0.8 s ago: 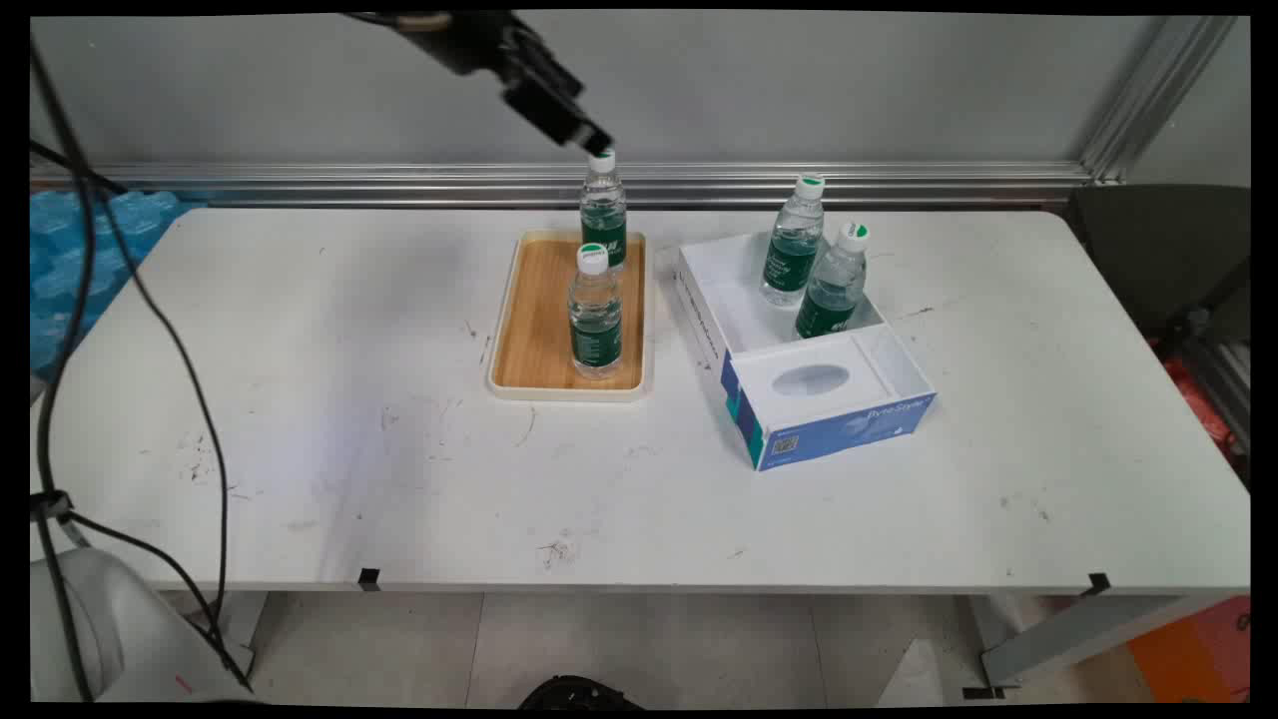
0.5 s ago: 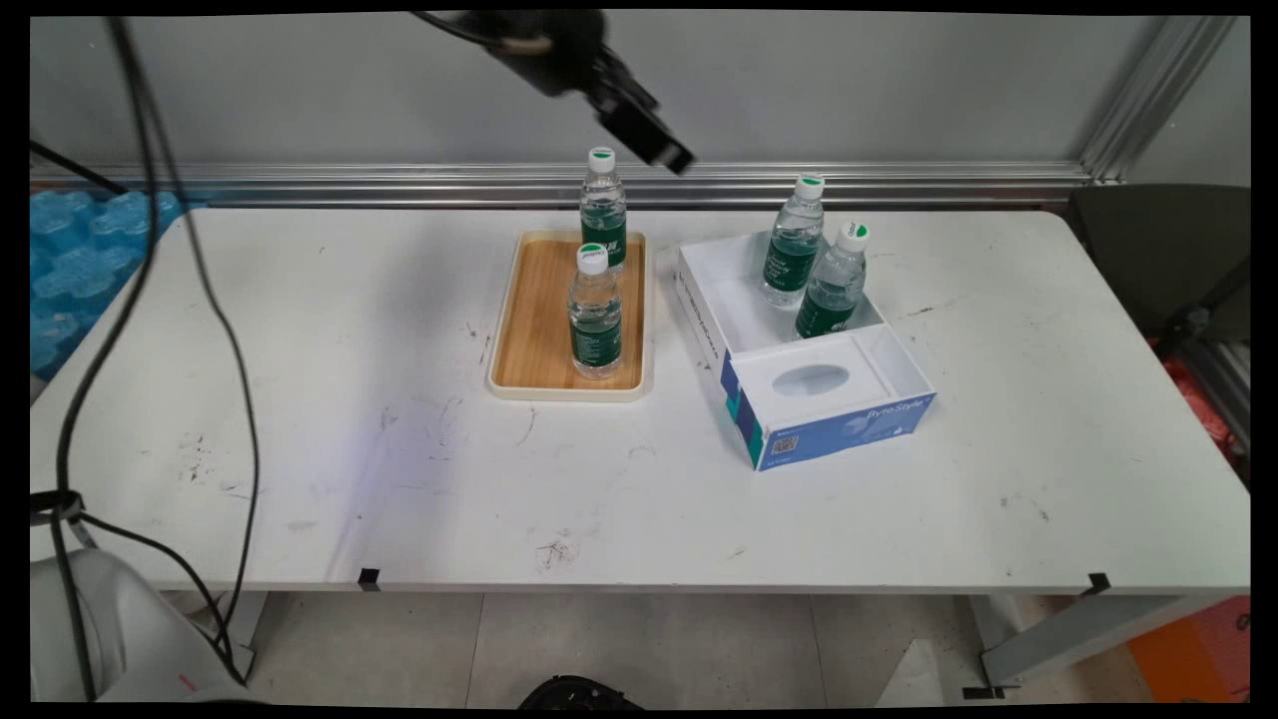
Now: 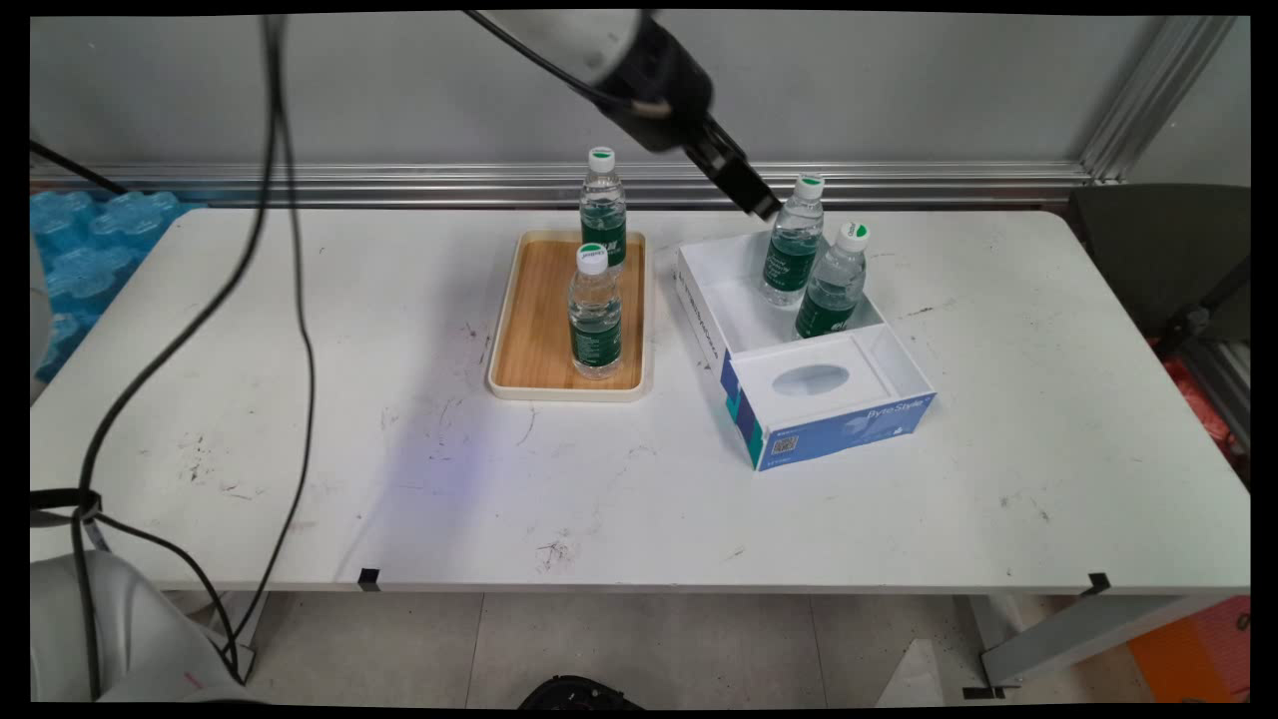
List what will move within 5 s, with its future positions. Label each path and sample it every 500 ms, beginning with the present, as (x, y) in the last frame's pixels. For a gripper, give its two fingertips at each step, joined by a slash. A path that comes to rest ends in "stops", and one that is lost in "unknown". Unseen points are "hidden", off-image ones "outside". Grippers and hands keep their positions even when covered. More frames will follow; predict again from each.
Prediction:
green-labeled water bottle: (833, 290) (833, 290) (833, 290) (831, 290) (831, 284) (831, 254) (780, 203) (705, 146) (620, 92) (543, 102) (496, 129)
black robot gripper: (767, 220)/(777, 202) (817, 270)/(827, 245) (845, 302)/(848, 267) (857, 308)/(855, 274) (859, 304)/(854, 273) (859, 271)/(853, 243) (807, 216)/(804, 189) (730, 152)/(732, 128) (643, 94)/(650, 73) (559, 110)/(569, 89) (508, 146)/(520, 124)

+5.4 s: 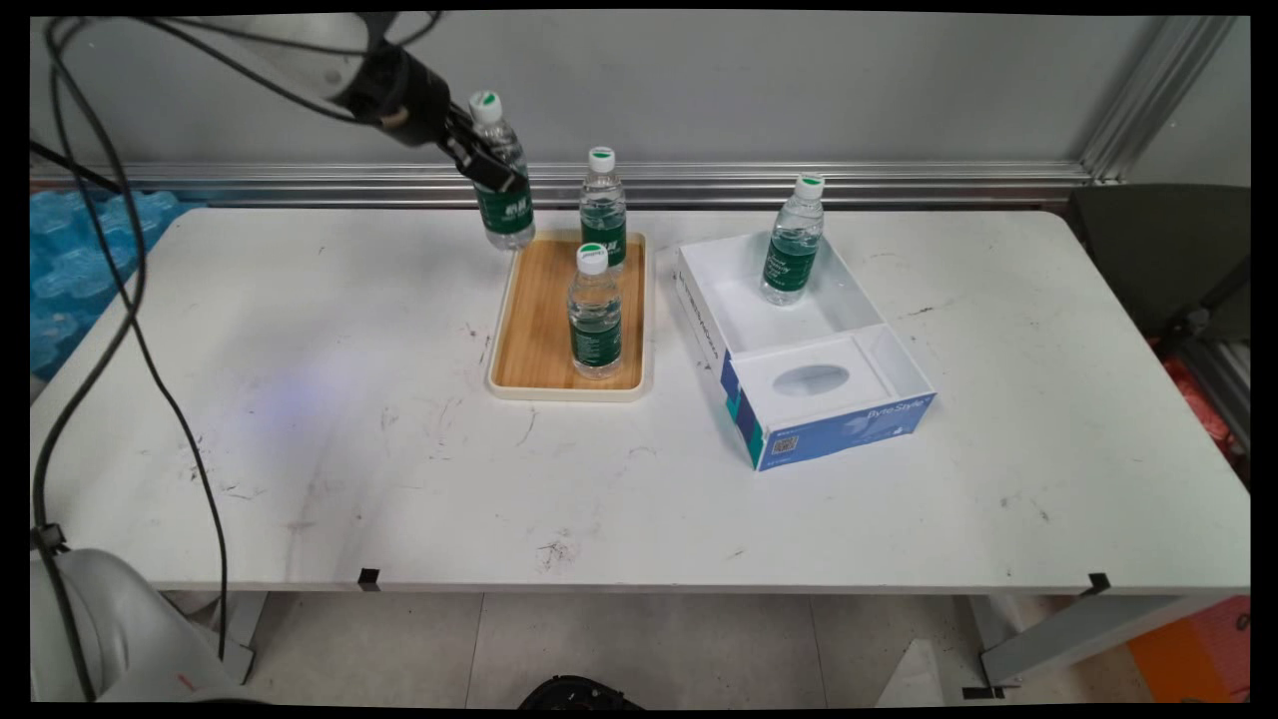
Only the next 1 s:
green-labeled water bottle: (501, 174) (521, 210) (535, 225)
black robot gripper: (513, 192)/(525, 170) (532, 225)/(542, 203) (547, 240)/(556, 216)

